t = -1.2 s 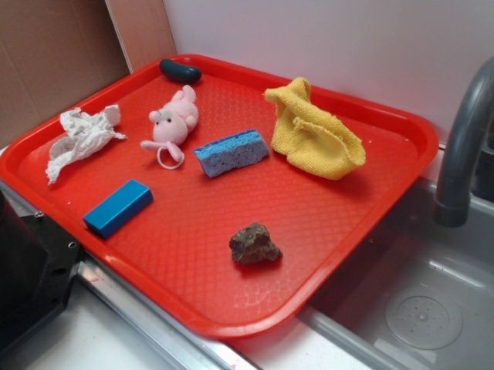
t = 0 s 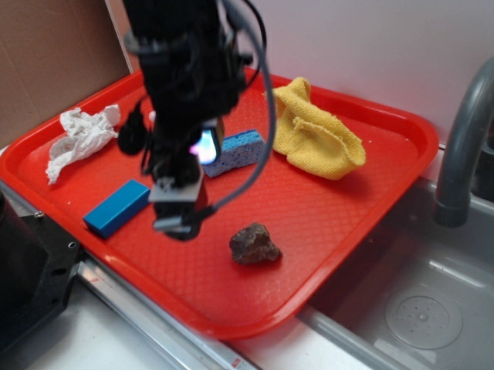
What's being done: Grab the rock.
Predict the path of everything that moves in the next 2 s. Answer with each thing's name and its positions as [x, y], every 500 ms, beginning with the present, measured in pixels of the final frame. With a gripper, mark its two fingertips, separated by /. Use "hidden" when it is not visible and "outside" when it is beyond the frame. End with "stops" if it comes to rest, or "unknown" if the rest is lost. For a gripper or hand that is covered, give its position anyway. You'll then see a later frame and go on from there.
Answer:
brown rock: [254, 244] [254, 244] [239, 249] hidden hidden
robot's right gripper: [218, 169]/[206, 223] [273, 236]/[246, 294] [273, 254]/[254, 306] [186, 202]/[184, 244] [40, 50]/[64, 65]

